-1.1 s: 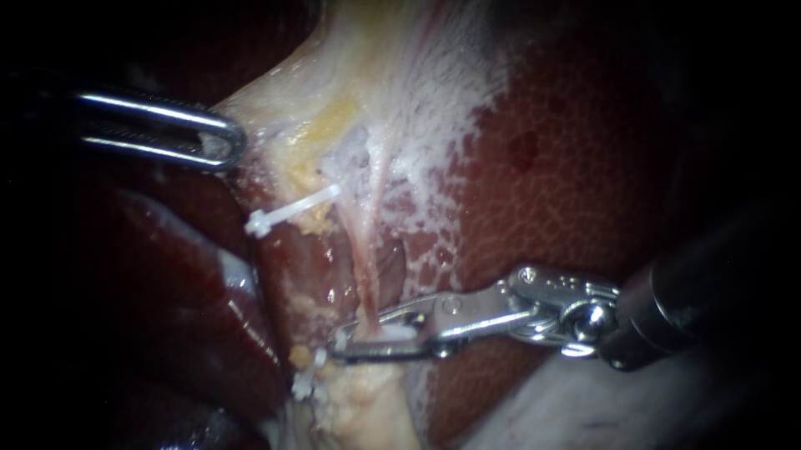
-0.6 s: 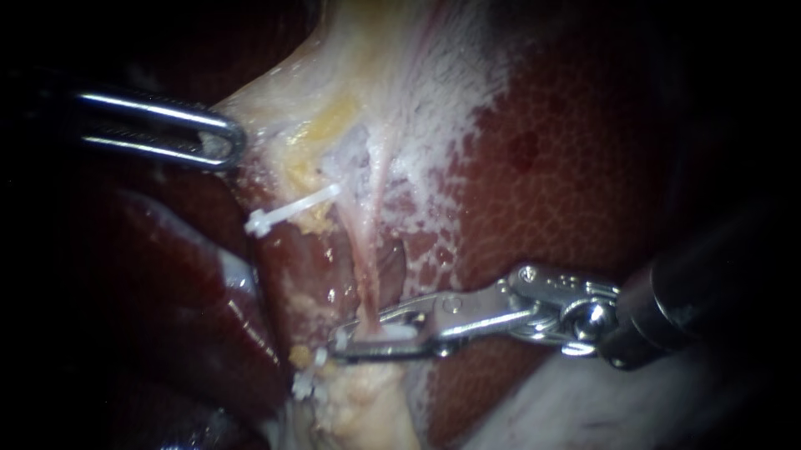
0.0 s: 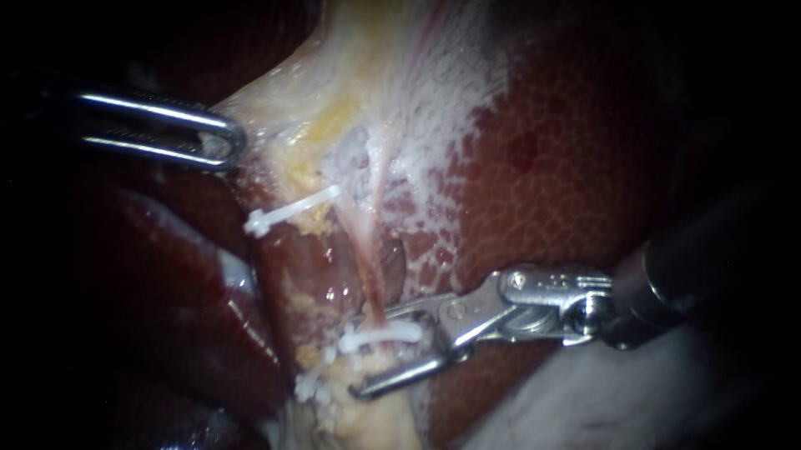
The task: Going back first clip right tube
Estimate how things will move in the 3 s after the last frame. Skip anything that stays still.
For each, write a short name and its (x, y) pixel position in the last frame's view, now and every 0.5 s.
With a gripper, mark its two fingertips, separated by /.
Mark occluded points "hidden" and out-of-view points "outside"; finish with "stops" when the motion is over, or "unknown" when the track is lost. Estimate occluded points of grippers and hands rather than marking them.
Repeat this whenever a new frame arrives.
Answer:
white surgical clip: (379, 335) (379, 335) (378, 335) (378, 335) (385, 334) (391, 333) (398, 333)
pale gallbladder with tubes: (340, 115) (341, 116) (342, 118) (343, 119) (351, 123) (360, 127) (368, 131)
left gripper: (244, 145)/(238, 153) (245, 147)/(239, 154) (246, 148)/(239, 156) (247, 150)/(240, 157) (276, 165)/(270, 173) (305, 181)/(299, 189) (334, 196)/(328, 205)
right gripper: (347, 329)/(353, 392) (377, 299)/(386, 372) (408, 270)/(420, 351) (438, 240)/(453, 330) (457, 235)/(472, 326) (476, 229)/(491, 322) (496, 224)/(509, 318)

